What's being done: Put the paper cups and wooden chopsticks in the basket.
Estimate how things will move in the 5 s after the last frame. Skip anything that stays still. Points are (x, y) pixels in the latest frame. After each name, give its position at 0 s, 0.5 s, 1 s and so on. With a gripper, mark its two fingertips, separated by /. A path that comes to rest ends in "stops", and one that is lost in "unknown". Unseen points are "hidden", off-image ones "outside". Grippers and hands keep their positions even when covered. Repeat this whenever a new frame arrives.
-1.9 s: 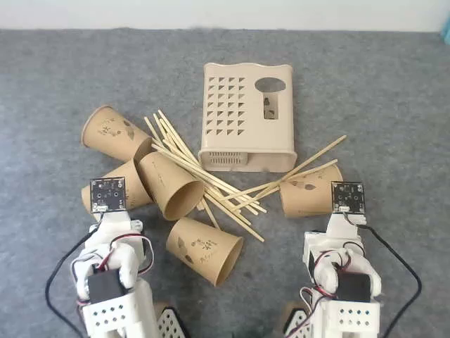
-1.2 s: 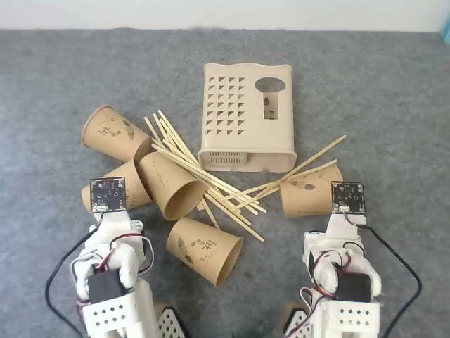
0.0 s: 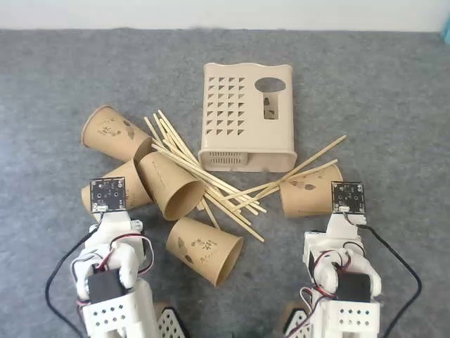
beige plastic basket: (248, 118) (248, 118) (248, 118) (248, 118) (248, 118) (248, 118) (248, 118) (251, 116) (263, 114) (290, 116) (310, 126)
brown paper cup: (313, 192) (313, 192) (313, 192) (313, 192) (313, 192) (313, 192) (313, 192) (313, 192) (315, 196) (317, 204) (320, 216)
wooden chopstick: (301, 166) (301, 166) (301, 166) (301, 166) (301, 166) (301, 166) (301, 166) (301, 167) (304, 172) (307, 178) (310, 186)
wooden chopstick: (284, 185) (284, 185) (284, 185) (284, 185) (284, 185) (284, 185) (284, 185) (284, 186) (285, 189) (287, 192) (293, 202)
wooden chopstick: (275, 183) (275, 183) (275, 183) (275, 183) (275, 183) (275, 183) (275, 183) (275, 183) (277, 183) (280, 192) (286, 202)
left gripper: (121, 243)/(128, 243) (120, 242)/(127, 242) (110, 236)/(118, 235) (97, 202)/(112, 198) (113, 185)/(131, 177) (118, 182)/(135, 172) stops
right gripper: (327, 246)/(334, 246) (327, 246)/(334, 246) (328, 243)/(337, 243) (335, 243)/(346, 242) (346, 189)/(362, 192) (329, 115)/(349, 117) (297, 91)/(319, 91) (282, 93)/(299, 91) (296, 98)/(311, 98) (326, 105)/(339, 111) (344, 123)/(356, 130)

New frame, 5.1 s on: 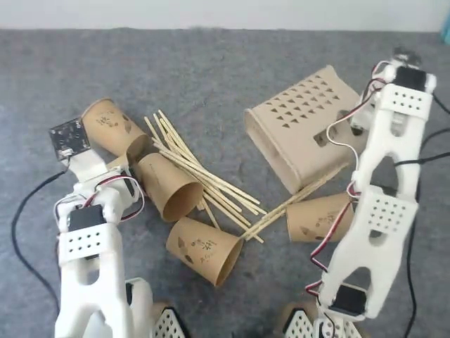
beige plastic basket: (314, 129) (315, 152) (319, 145) (321, 142) (322, 142) (324, 143) (320, 105) (320, 102) (322, 110) (349, 130) (365, 153)
brown paper cup: (321, 218) (332, 260) (335, 267) stops
wooden chopstick: (311, 187) (311, 201) (310, 206) (309, 206) (309, 206) (309, 206) (309, 206) (309, 206) (309, 206) (311, 208) (312, 209)
right gripper: (347, 127)/(359, 134) (350, 136)/(365, 141) (359, 138)/(377, 143) (357, 133)/(376, 138) (352, 128)/(370, 131) (347, 122)/(364, 124) (350, 92)/(366, 96) (354, 91)/(368, 96) (357, 99)/(370, 105) (388, 129)/(400, 138) (406, 149)/(419, 160)

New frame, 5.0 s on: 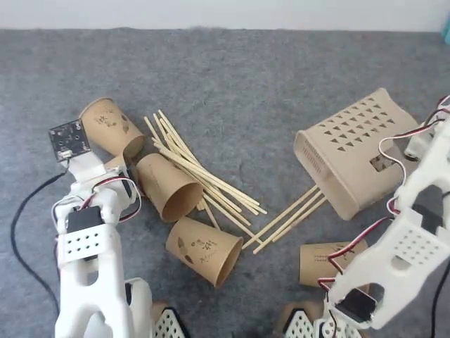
beige plastic basket: (365, 153) (368, 159) (370, 167) (371, 178) (367, 181) (365, 182) (364, 182) (325, 161) (309, 160) stops
wooden chopstick: (312, 209) (312, 209) (312, 209) (312, 209) (312, 209) (312, 209) (312, 209) (304, 200) (303, 204) stops
wooden chopstick: (297, 213) (297, 213) (297, 214) (297, 216) (297, 216) (297, 216) (297, 216) (281, 201) stops
wooden chopstick: (288, 210) (288, 210) (288, 213) (289, 217) (289, 218) (289, 218) (289, 218) (277, 201) stops
right gripper: (406, 149)/(419, 160) (406, 140)/(419, 146) (403, 140)/(416, 141) (399, 145)/(411, 142) (402, 143)/(415, 140) (420, 143)/(434, 140) (419, 159)/(433, 156) (387, 156)/(401, 151) (358, 140)/(373, 134) (356, 133)/(371, 128) (362, 151)/(376, 148)

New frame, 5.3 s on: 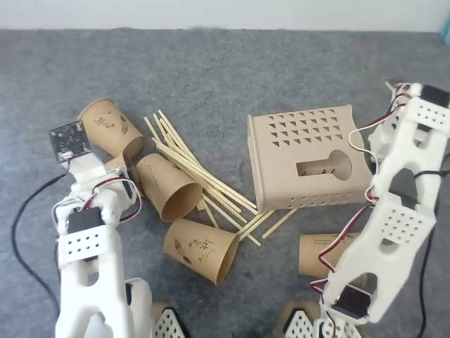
beige plastic basket: (309, 159) (309, 159) (309, 159) (302, 153) (283, 140) (311, 149) (319, 151) (322, 151) (319, 149) (301, 141) (273, 127)
wooden chopstick: (303, 204) (303, 204) (303, 204) (303, 204) (304, 204) (307, 208) (310, 209) stops
wooden chopstick: (282, 202) (282, 202) (282, 202) (282, 202) (283, 203) (288, 208) (293, 213) stops
wooden chopstick: (278, 201) (278, 201) (278, 200) (279, 199) (280, 200) (284, 202) (285, 207) (285, 208) (283, 206) stops
left gripper: (116, 183)/(133, 173) (186, 163)/(202, 160) (244, 146)/(259, 149) (243, 146)/(257, 147) (210, 145)/(225, 143) (201, 146)/(216, 144) (227, 146)/(244, 145) (247, 151)/(264, 152) (251, 151)/(267, 151) (234, 145)/(249, 144) (214, 145)/(229, 143)
right gripper: (366, 162)/(379, 159) (366, 162)/(379, 159) (366, 160)/(378, 157) (358, 147)/(371, 145) (335, 123)/(351, 123) (335, 106)/(353, 106) (373, 133)/(389, 138) (382, 146)/(397, 151) (372, 141)/(386, 146) (352, 128)/(368, 131) (318, 116)/(334, 116)

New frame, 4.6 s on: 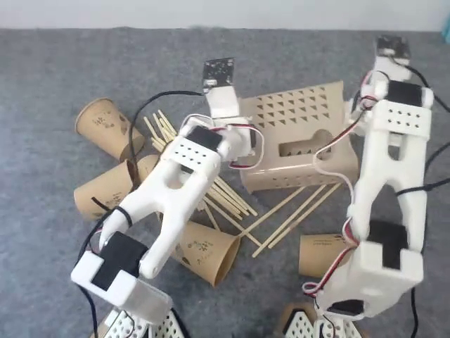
beige plastic basket: (296, 139) (267, 125) (256, 122) (246, 123) (244, 123) (250, 120) (273, 111) (297, 102) (300, 105) (300, 107) (296, 103)
left gripper: (229, 144)/(244, 142) (210, 146)/(225, 143) (202, 144)/(217, 141) (190, 141)/(205, 137) (163, 137)/(177, 130) (162, 139)/(176, 132) stops
right gripper: (347, 125)/(363, 127) (311, 114)/(327, 113) (312, 125)/(331, 127) (293, 134)/(314, 137) (276, 137)/(299, 139) (273, 127)/(289, 127) (296, 118)/(312, 118) (320, 109)/(336, 109) (332, 108)/(347, 115) (330, 111)/(345, 121) (327, 108)/(343, 114)

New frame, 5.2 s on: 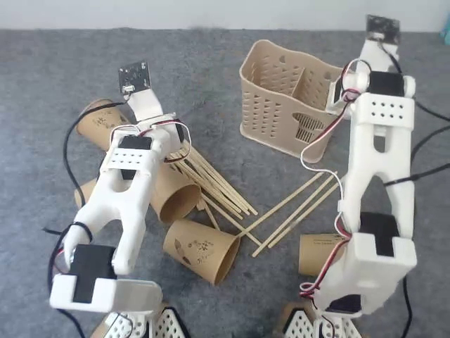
beige plastic basket: (293, 101) (264, 111) (259, 118) (260, 112) (259, 110) (259, 112) (259, 116) stops
left gripper: (161, 142)/(176, 136) (161, 142)/(176, 136) (161, 142)/(176, 136) (161, 142)/(176, 136) (161, 142)/(176, 136) (161, 142)/(176, 136) (161, 142)/(176, 136) (161, 142)/(176, 136) (158, 144)/(173, 139) (141, 157)/(156, 153) (124, 170)/(140, 168)
right gripper: (327, 106)/(343, 109) (304, 115)/(318, 108) (301, 121)/(315, 114) (302, 107)/(317, 103) (301, 102)/(317, 100) (301, 106)/(319, 105) (302, 110)/(323, 110) (314, 127)/(337, 127) (337, 162)/(360, 163) (347, 210)/(368, 205) (357, 257)/(376, 247)

